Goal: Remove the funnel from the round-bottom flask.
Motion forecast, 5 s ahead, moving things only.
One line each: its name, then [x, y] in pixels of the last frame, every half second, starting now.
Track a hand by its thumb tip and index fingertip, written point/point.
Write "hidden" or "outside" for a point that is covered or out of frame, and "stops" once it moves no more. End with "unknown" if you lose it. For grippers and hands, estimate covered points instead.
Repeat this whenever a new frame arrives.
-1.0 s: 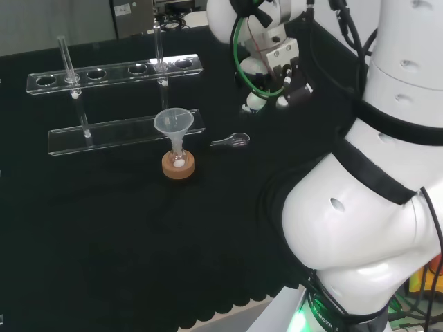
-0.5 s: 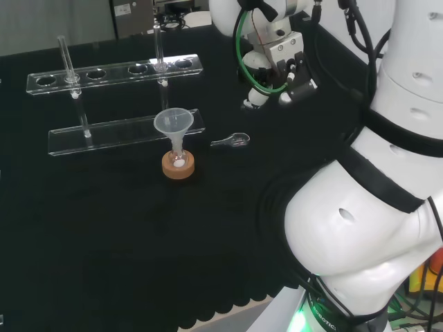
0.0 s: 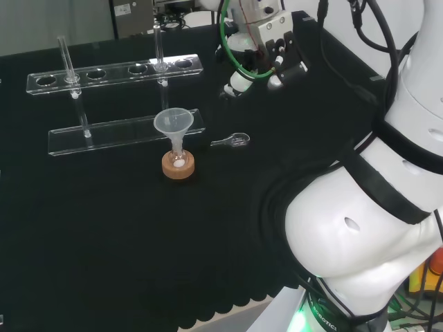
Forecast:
five-fingered robot hand: [224, 95]/[219, 59] [199, 111]/[192, 75] [186, 118]/[177, 78] [178, 124]/[172, 84] [171, 113]/[163, 73] [179, 120]/[174, 80] [169, 136]/[160, 98] [170, 141]/[161, 103] [172, 146]/[163, 109] [173, 149]/[164, 113] [176, 149]/[166, 116]

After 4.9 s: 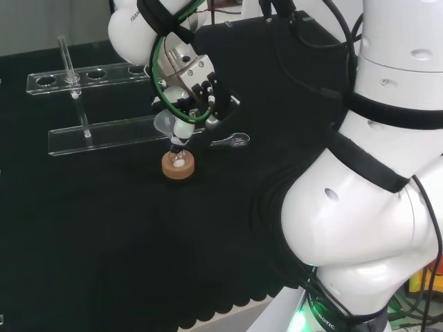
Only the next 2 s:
translucent plastic funnel: [174, 126] [175, 126] [177, 118] [180, 104] [182, 96]
five-fingered robot hand: [175, 149]/[165, 115] [177, 147]/[171, 119] [180, 138]/[174, 113] [182, 123]/[176, 98] [184, 114]/[177, 90]

